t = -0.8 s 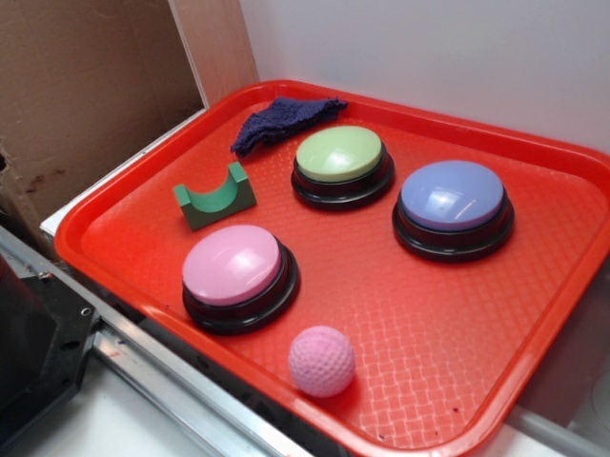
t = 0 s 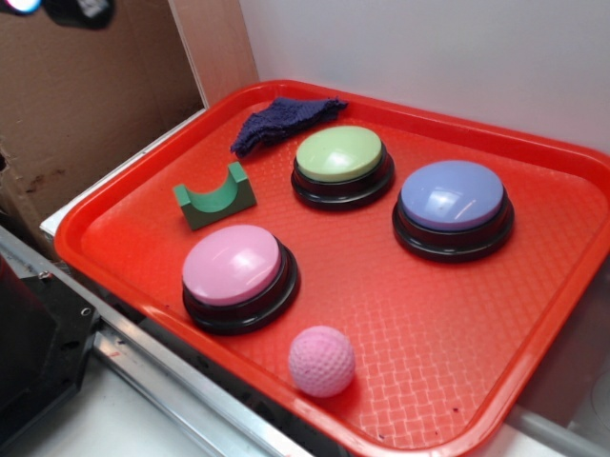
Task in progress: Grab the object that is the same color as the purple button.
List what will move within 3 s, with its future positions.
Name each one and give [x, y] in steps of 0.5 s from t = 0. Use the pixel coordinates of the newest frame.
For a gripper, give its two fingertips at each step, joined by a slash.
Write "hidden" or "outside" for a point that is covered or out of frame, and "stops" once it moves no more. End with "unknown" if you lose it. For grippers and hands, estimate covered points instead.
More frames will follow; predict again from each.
dark purple cloth: [284, 122] [284, 122] [284, 122] [284, 122] [284, 122] [280, 115] [274, 103]
robot's right gripper: [37, 7]/[95, 19] [139, 57]/[206, 60] [196, 98]/[261, 96] [225, 117]/[287, 113] [238, 143]/[298, 141] [259, 146]/[294, 145] [240, 118]/[268, 120]

